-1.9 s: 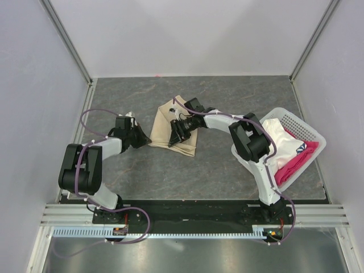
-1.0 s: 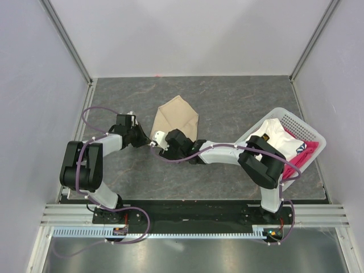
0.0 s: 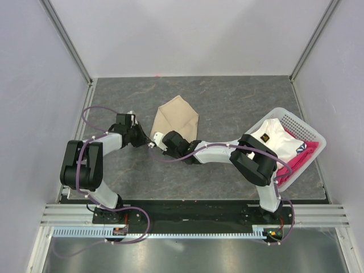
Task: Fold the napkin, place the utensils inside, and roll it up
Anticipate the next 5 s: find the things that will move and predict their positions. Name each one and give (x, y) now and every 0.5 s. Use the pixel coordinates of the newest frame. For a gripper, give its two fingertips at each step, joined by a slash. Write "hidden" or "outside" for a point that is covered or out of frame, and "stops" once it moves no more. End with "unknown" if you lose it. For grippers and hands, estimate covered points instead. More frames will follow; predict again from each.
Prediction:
robot's left gripper: (150, 141)/(150, 141) (140, 137)/(149, 133) (139, 147)/(149, 142) (144, 147)/(152, 143) (145, 147)/(154, 143) (149, 143)/(156, 140) (153, 142)/(154, 141) stops
robot's right gripper: (176, 149)/(176, 147) (175, 151)/(175, 151) (175, 154)/(175, 154) (177, 154)/(177, 154) (178, 154)/(178, 154) (178, 153)/(178, 153) (178, 153)/(178, 153) (178, 148)/(181, 148) (178, 155)/(183, 147) (184, 158)/(188, 148) (186, 158)/(190, 148)

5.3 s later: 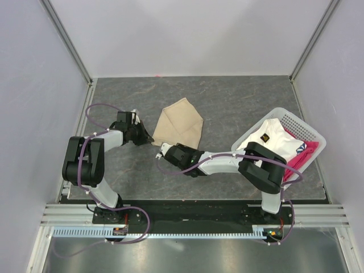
robot's right gripper: (189, 157)/(192, 149) (188, 154)/(188, 154) (185, 159)/(185, 159) (182, 164)/(184, 160) (171, 150)/(178, 140) (172, 135)/(180, 128) (169, 138)/(176, 133) (169, 141)/(175, 136) (166, 147)/(171, 142) (166, 146)/(172, 140) (166, 137)/(173, 127)

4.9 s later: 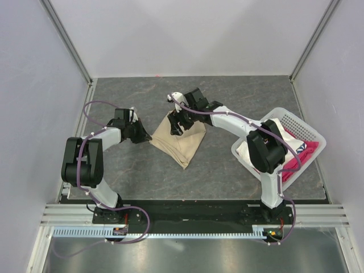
beige cloth napkin: (180, 135) (180, 135) (180, 135) (180, 134) (180, 133) (180, 133) (180, 132) (179, 135) (178, 140) stops
robot's left gripper: (151, 139)/(151, 139) (151, 139)/(151, 139) (151, 139)/(151, 139) (152, 139)/(152, 139) (152, 139)/(152, 139) (152, 139)/(152, 139) (149, 138)/(154, 135) (140, 140)/(149, 135) (142, 146)/(150, 141) (147, 149)/(154, 145) (153, 148)/(153, 148)
robot's right gripper: (171, 134)/(179, 125) (154, 161)/(159, 151) (162, 160)/(167, 151) (163, 158)/(168, 147) (164, 156)/(169, 144) (166, 153)/(169, 145) (169, 148)/(169, 146) (168, 151)/(168, 150) (168, 158)/(168, 158) stops

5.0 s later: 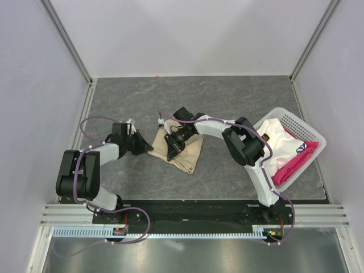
robot's left gripper: (153, 148)/(153, 148) (153, 148)/(153, 148) (153, 148)/(153, 148) (153, 148)/(153, 148) (153, 149)/(153, 149) (154, 148)/(154, 148) (154, 146)/(154, 146) (154, 146)/(154, 146) (154, 146)/(154, 146) (154, 146)/(154, 146) (147, 142)/(154, 138)
robot's right gripper: (168, 160)/(169, 160) (172, 159)/(177, 151) (177, 173)/(182, 163) (186, 169)/(192, 158) (189, 165)/(191, 162) (190, 166)/(190, 166) (187, 167)/(189, 166) (180, 155)/(186, 146) (169, 162)/(173, 151) (173, 158)/(176, 151) (175, 152)/(175, 151)

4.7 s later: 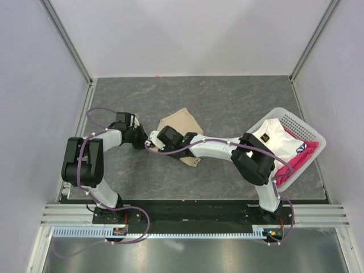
beige cloth napkin: (178, 138) (177, 139) (177, 140) (177, 140) (176, 140) (175, 139) (175, 139) (175, 139) (174, 138) (172, 140) (168, 145)
robot's left gripper: (154, 146)/(154, 146) (143, 139)/(151, 135) (145, 145)/(154, 140) (149, 146)/(157, 142) (154, 148)/(155, 148) (154, 146)/(154, 146) (154, 146)/(154, 146) (154, 146)/(154, 146) (154, 145)/(154, 145) (145, 143)/(154, 139) (142, 150)/(153, 145)
robot's right gripper: (174, 154)/(176, 150) (174, 155)/(174, 154) (174, 159)/(174, 158) (175, 158)/(175, 157) (174, 157)/(175, 157) (176, 152)/(182, 147) (181, 166)/(187, 152) (185, 165)/(189, 154) (186, 160)/(187, 157) (185, 163)/(186, 160) (182, 167)/(183, 166)

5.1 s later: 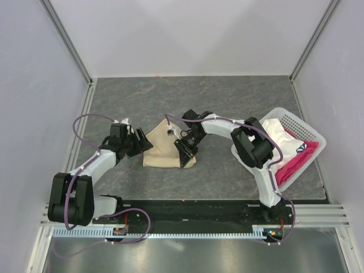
beige cloth napkin: (168, 146) (168, 147) (168, 147) (168, 145) (170, 143) (170, 142) (170, 142) (173, 141) (176, 147) stops
robot's left gripper: (141, 151)/(152, 146) (142, 160)/(152, 155) (148, 160)/(148, 160) (148, 159)/(148, 159) (149, 155)/(149, 155) (150, 154)/(150, 154) (150, 153)/(150, 153) (141, 150)/(151, 145) (143, 157)/(153, 152) (152, 157)/(155, 155) (154, 156)/(154, 156)
robot's right gripper: (182, 167)/(183, 166) (181, 167)/(182, 166) (180, 166)/(183, 166) (179, 152)/(186, 147) (175, 161)/(181, 148) (179, 165)/(183, 152) (179, 159)/(182, 150) (180, 159)/(181, 157) (183, 167)/(184, 165) (183, 169)/(183, 168) (181, 164)/(186, 156)

